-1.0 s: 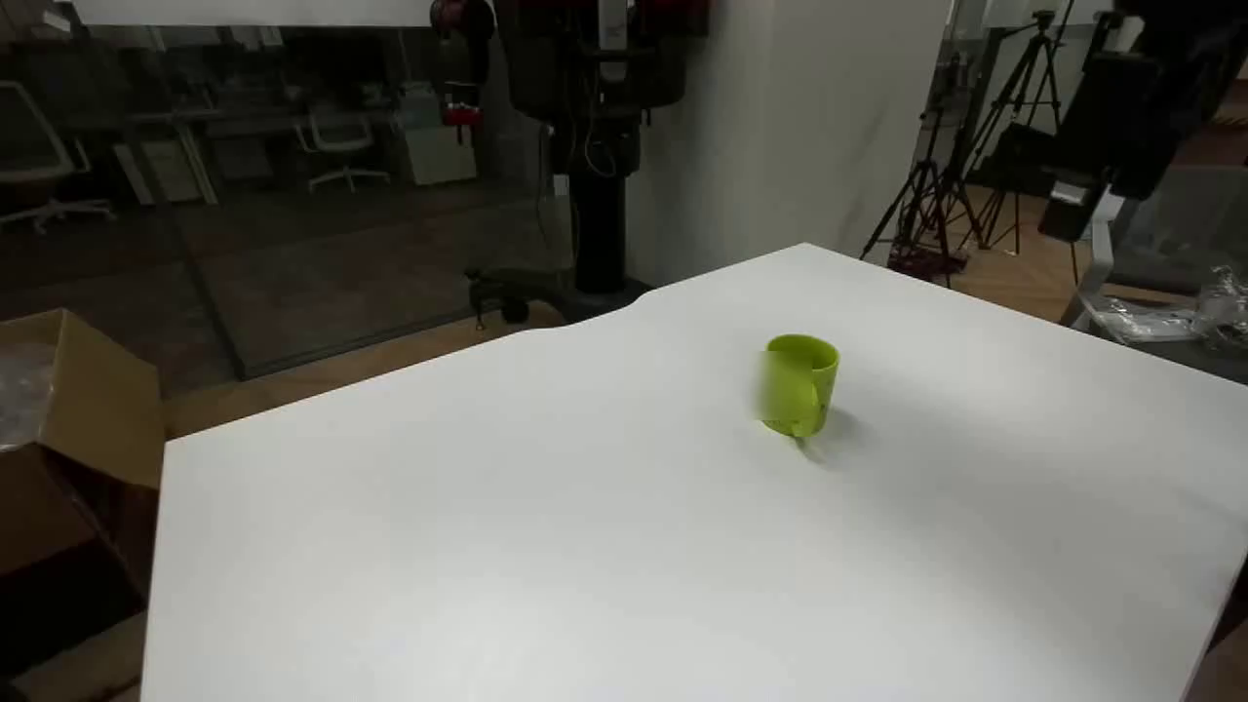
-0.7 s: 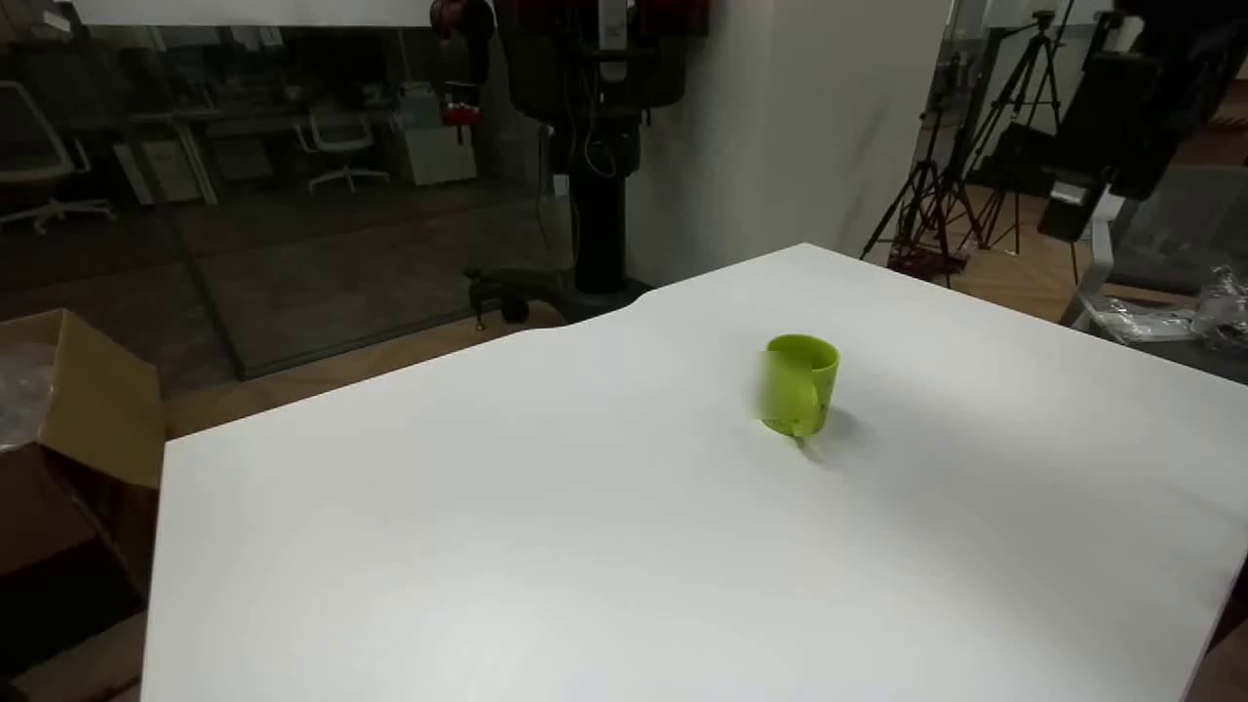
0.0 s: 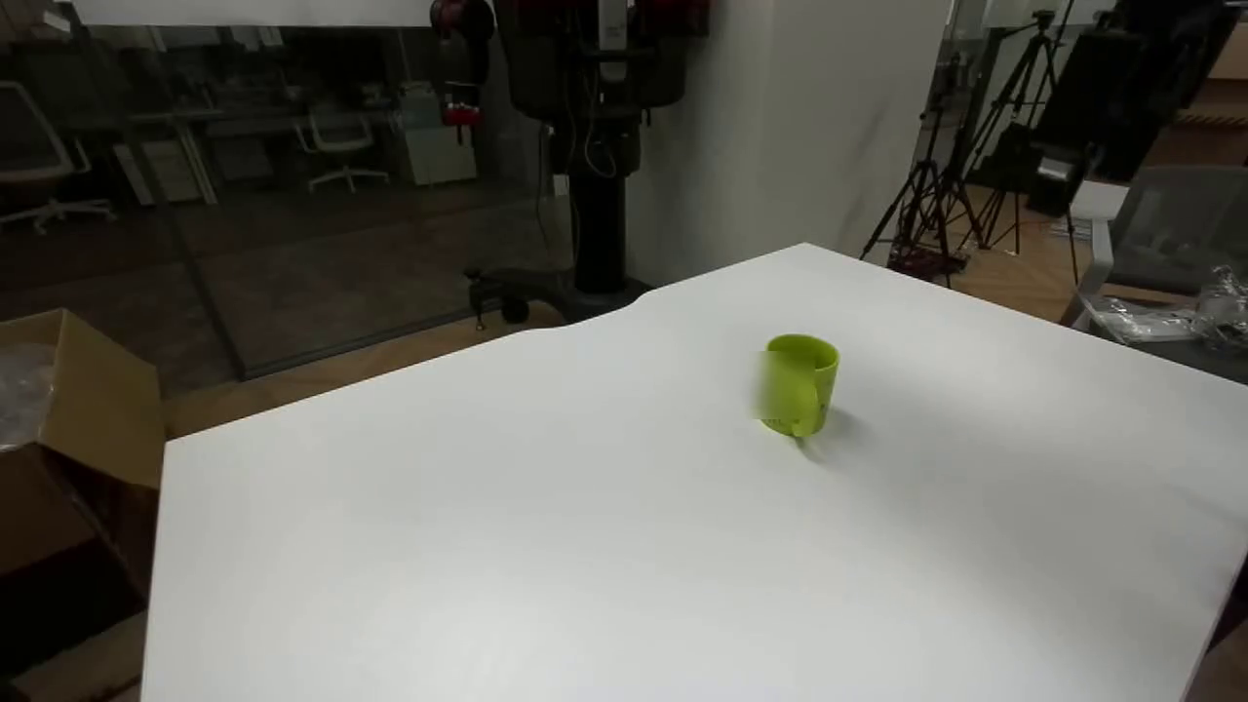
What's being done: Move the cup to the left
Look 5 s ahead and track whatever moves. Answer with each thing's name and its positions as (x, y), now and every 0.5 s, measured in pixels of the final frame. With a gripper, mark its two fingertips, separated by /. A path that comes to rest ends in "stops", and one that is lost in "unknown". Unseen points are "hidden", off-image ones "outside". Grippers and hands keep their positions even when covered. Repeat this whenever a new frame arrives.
green mug: (798, 386) (798, 386) (798, 386) (798, 386) (798, 386) (798, 386) (798, 386) (797, 386) (796, 384) (783, 380) (772, 374)
gripper: (1107, 175)/(1043, 207) (1007, 160)/(962, 172) (978, 172)/(934, 184) (953, 170)/(909, 184) (882, 259)/(837, 281) (828, 317)/(786, 344) (826, 329)/(784, 356) (809, 346)/(769, 374) (777, 358)/(741, 384) (760, 368)/(744, 380) (753, 370)/(749, 373)

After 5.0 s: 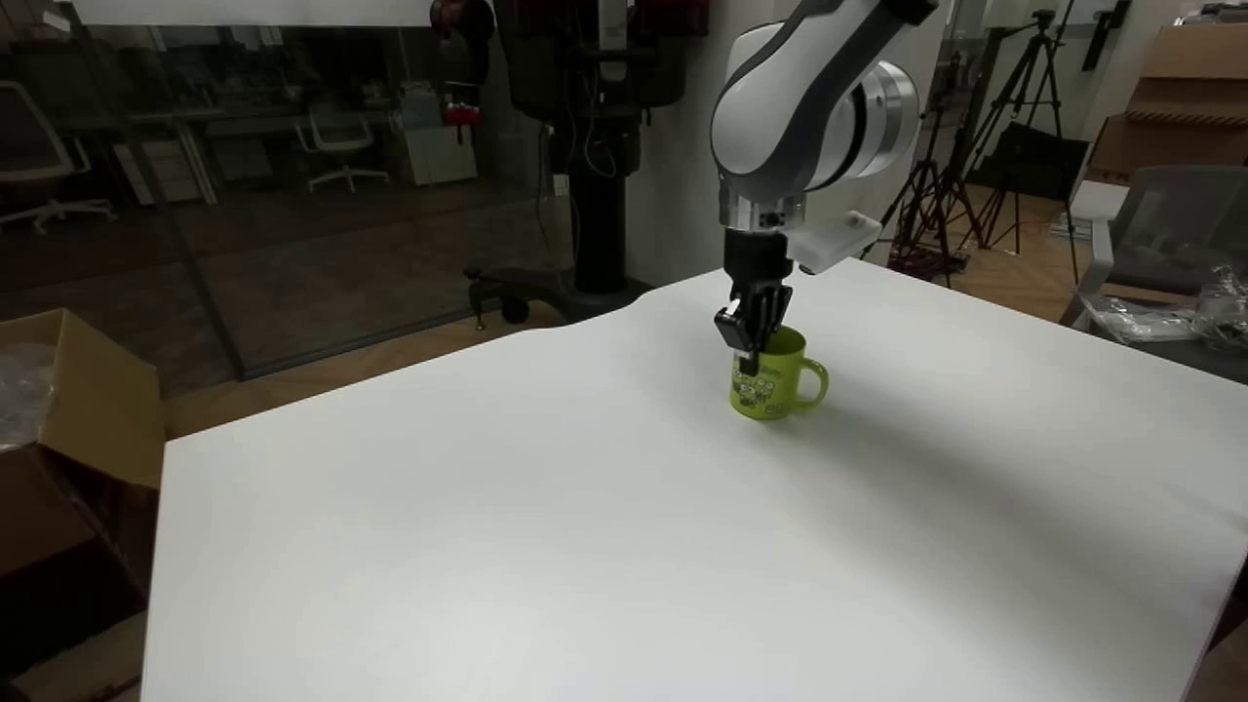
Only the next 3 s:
green mug: (772, 374) (768, 377) (746, 391) (713, 416) stops
gripper: (753, 370)/(749, 373) (752, 371)/(748, 374) (725, 389)/(721, 392) (688, 418)/(684, 422) (690, 421)/(677, 434) (692, 392)/(659, 426) (672, 338)/(628, 379)

